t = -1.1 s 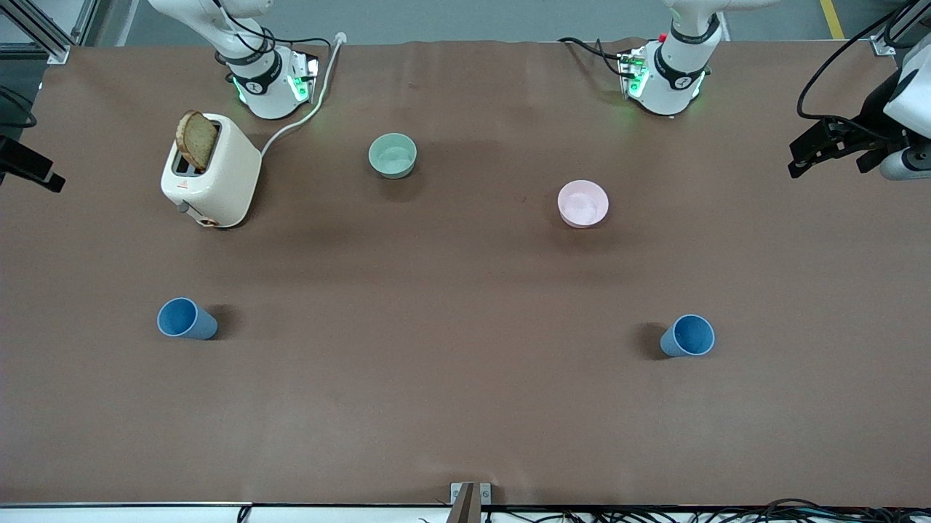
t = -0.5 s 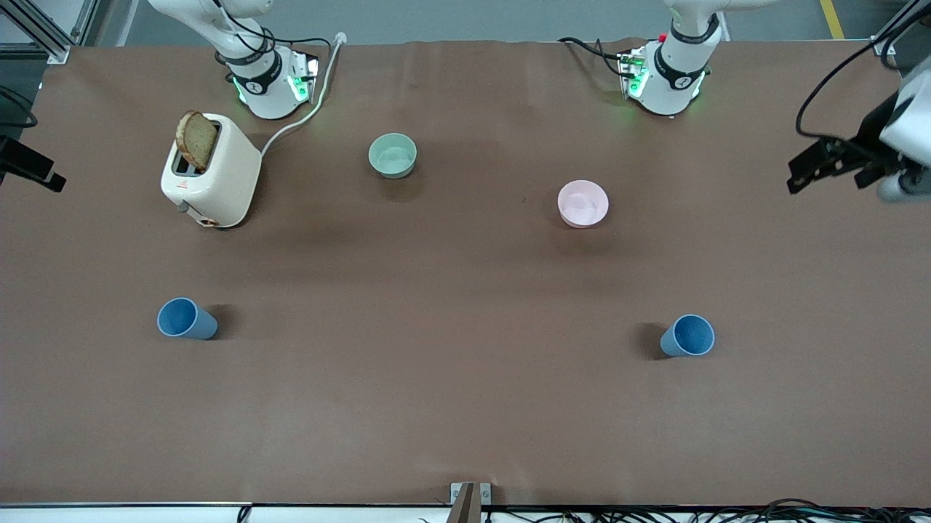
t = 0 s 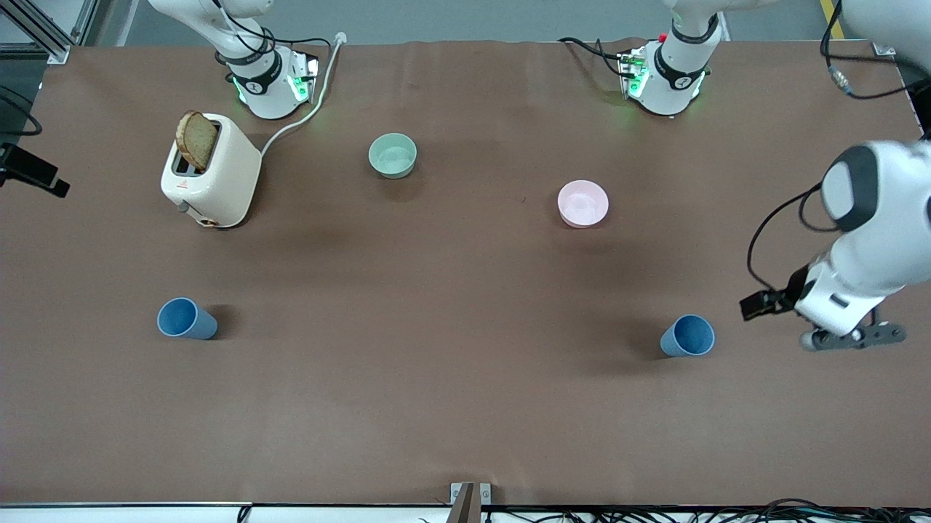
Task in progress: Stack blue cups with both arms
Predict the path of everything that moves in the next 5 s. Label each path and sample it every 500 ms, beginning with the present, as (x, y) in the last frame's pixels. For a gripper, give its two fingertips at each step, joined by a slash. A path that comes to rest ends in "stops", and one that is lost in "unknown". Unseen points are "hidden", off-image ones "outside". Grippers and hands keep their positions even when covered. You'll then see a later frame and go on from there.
blue cup: (186, 318) (186, 318) (186, 318) (186, 318) (185, 317) (185, 317) (270, 289) (394, 241) (449, 247) (469, 257) (474, 261)
blue cup: (688, 336) (688, 336) (688, 336) (669, 333) (583, 312) (497, 291) (470, 284) stops
robot's left gripper: (747, 316)/(795, 311) (711, 339)/(751, 334) (698, 336)/(718, 333) (706, 340)/(708, 340) (609, 321)/(611, 321) (502, 286)/(504, 286) (478, 282)/(491, 280) (546, 318)/(593, 307) (762, 291)/(821, 278) (789, 209)/(854, 202) (794, 176)/(860, 171)
robot's right gripper: (6, 182)/(64, 191) (78, 284)/(127, 291) (125, 323)/(168, 323) (144, 320)/(179, 320) (166, 324)/(168, 324) (160, 319)/(162, 319) (249, 289)/(251, 289) (372, 235)/(374, 236) (444, 248)/(446, 249) (447, 259)/(449, 260) (455, 262)/(457, 262)

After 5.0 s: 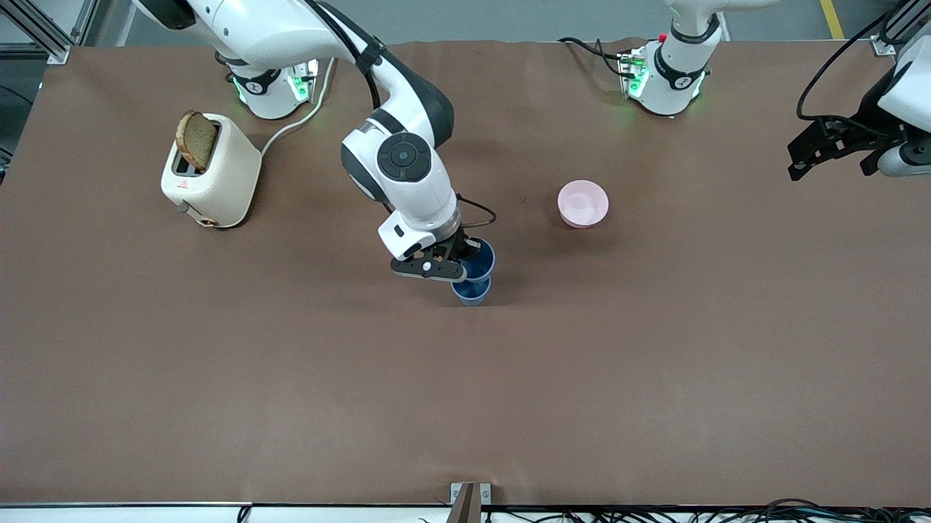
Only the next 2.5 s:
blue cup: (474, 261) (473, 264) (471, 272) (470, 280) stops
robot's left gripper: (794, 176)/(860, 171) (787, 176)/(853, 172) (779, 172)/(845, 172) stops
robot's right gripper: (455, 262)/(457, 262) (454, 264)/(456, 264) (450, 267)/(454, 267) (437, 268)/(466, 271) (298, 274)/(349, 287) (60, 233)/(120, 250)

